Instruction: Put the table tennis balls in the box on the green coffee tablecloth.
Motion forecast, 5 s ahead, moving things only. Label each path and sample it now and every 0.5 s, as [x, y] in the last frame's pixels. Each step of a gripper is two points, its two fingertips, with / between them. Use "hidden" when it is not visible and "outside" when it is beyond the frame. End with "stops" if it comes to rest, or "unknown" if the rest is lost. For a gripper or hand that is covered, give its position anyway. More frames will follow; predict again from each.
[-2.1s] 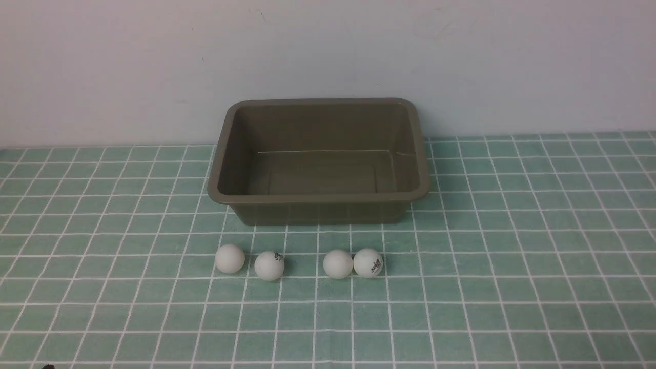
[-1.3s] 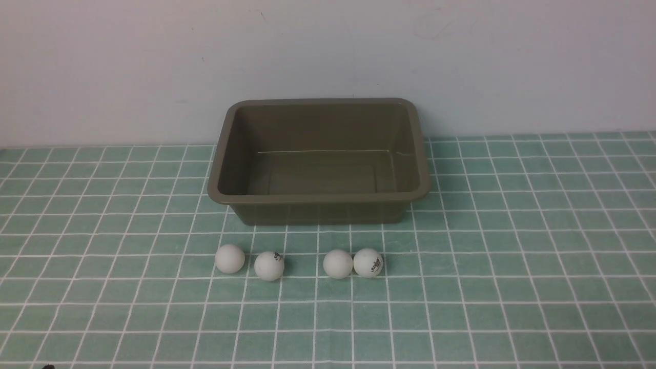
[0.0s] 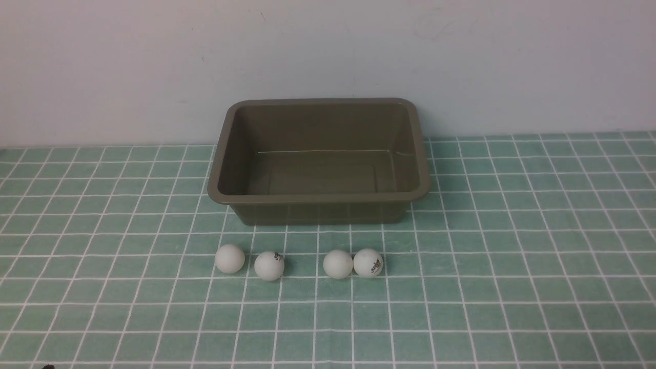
robot's left gripper: outside outside outside outside outside outside outside/[47, 356] [8, 342]/[42, 327] outside/[29, 296] [95, 240]/[137, 265] [147, 218]/[183, 238]

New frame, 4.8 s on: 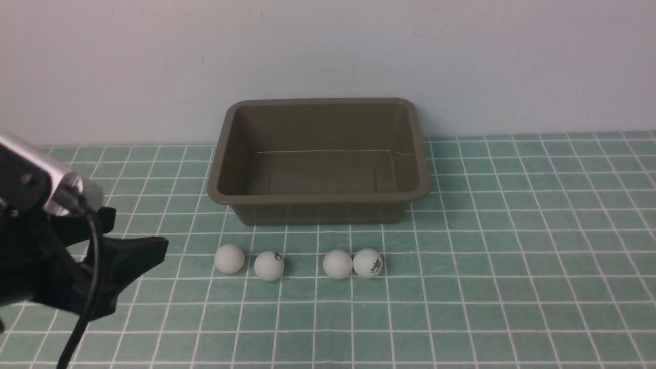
white table tennis ball: [230, 258] [230, 258] [230, 258] hidden [248, 238] [255, 184] [268, 166] [296, 177] [325, 160] [347, 149] [367, 149]
robot's left gripper: [132, 218]/[171, 243] [159, 217]/[193, 229] [190, 242]/[219, 247] [216, 252]/[245, 263] [233, 261]/[250, 269] [253, 180]/[270, 190] [259, 174]/[275, 184] [261, 121]/[275, 128] [204, 173]/[218, 178] [205, 290]/[217, 295] [266, 260]/[286, 270]

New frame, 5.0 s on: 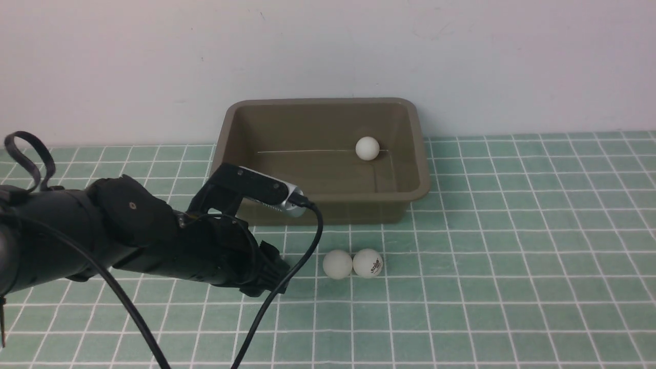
white table tennis ball: [367, 149] [367, 149] [359, 150] [351, 151] [343, 153] [343, 154] [346, 154] stops
white table tennis ball with logo: hidden hidden [268, 262] [274, 250] [281, 238] [283, 233] [282, 234] [281, 235] [281, 235] hidden [284, 232]
robot's left gripper: [266, 260]/[286, 270] [253, 253]/[284, 266] [254, 275]/[274, 283] [268, 273]/[268, 273] [261, 251]/[290, 265] [257, 228]/[293, 234] [290, 259]/[317, 268] [272, 228]/[300, 238] [254, 255]/[286, 263] [262, 248]/[299, 256] [276, 238]/[311, 245]

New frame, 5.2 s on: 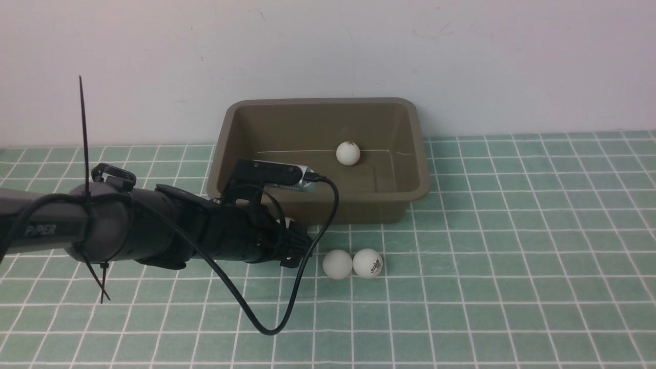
white table tennis ball: [348, 154] [349, 153] [350, 152] [350, 152] [350, 152] [348, 171] [346, 196] [344, 217] [349, 215] [354, 214] [358, 213]
white table tennis ball with logo: [284, 232] [289, 231] [295, 230] [305, 219] [317, 201] [312, 174] [303, 161] [302, 206] [310, 214] [295, 215] [281, 216]
robot's left gripper: [273, 238]/[309, 245] [273, 225]/[308, 233] [276, 225]/[311, 233] [280, 237]/[314, 243] [308, 226]/[326, 231] [316, 178]/[335, 185] [286, 157]/[305, 168] [266, 108]/[305, 126] [302, 154]/[338, 188] [152, 227]/[191, 250] [149, 197]/[190, 217]
robot's right gripper: outside outside outside outside outside outside outside outside outside outside [533, 263]/[552, 243]

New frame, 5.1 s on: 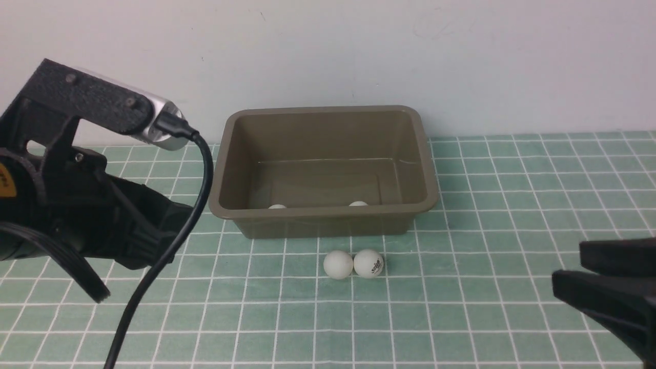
white table tennis ball: [359, 213] [354, 213] [351, 213] [351, 213] [351, 213] [351, 213] [351, 213] [351, 213] [351, 213] [337, 213] [314, 213]
white table tennis ball with logo: [278, 216] [281, 217] [290, 215] [297, 214] [296, 214] [293, 214] [291, 214] [291, 214] [291, 214] [291, 214] [282, 215]
white table tennis ball with logo: [368, 262] [368, 262] [368, 262] [368, 262] hidden hidden hidden [370, 233] [368, 177] [391, 203] hidden
robot's left gripper: [149, 196]/[191, 216] [150, 196]/[191, 216] [150, 197]/[191, 216] [149, 199]/[191, 219] [149, 204]/[190, 224] [148, 205]/[189, 225] [148, 205]/[189, 225] [148, 205]/[189, 225] [148, 205]/[189, 225] [155, 209]/[196, 228] [260, 261]/[290, 281]
robot's right gripper: [521, 255]/[539, 237] [466, 274]/[481, 257] [397, 280]/[415, 266] [365, 249]/[396, 239] [356, 255]/[387, 247] [358, 266]/[388, 259] [359, 267]/[381, 261] [361, 241]/[384, 232] [361, 180]/[384, 171] [355, 172]/[384, 160] [371, 96]/[408, 71]

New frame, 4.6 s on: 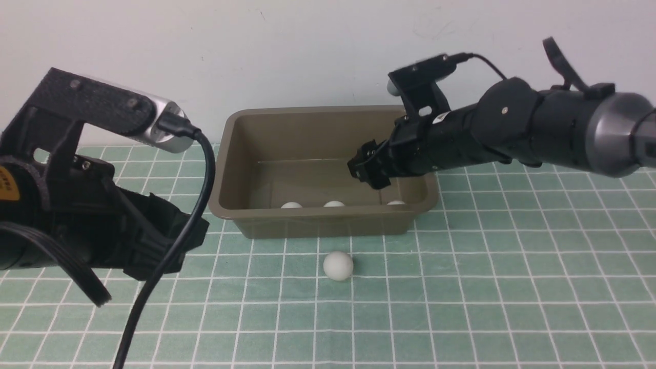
white table tennis ball: [334, 213] [309, 213] stops
white table tennis ball with logo: [291, 214] [280, 215] stops
white table tennis ball with logo: [397, 212] hidden hidden [348, 212] hidden hidden hidden [342, 213] stops
robot's left gripper: [161, 215]/[202, 233] [274, 269]/[302, 288] [278, 255]/[306, 274] [201, 195]/[237, 223] [80, 207]/[127, 232] [74, 227]/[122, 250] [70, 242]/[118, 265] stops
robot's right gripper: [354, 165]/[387, 150] [378, 80]/[417, 52] [375, 136]/[411, 107] [339, 224]/[377, 196] [326, 260]/[362, 242] [302, 271]/[338, 253] [316, 264]/[352, 248] [319, 268]/[355, 251] stops

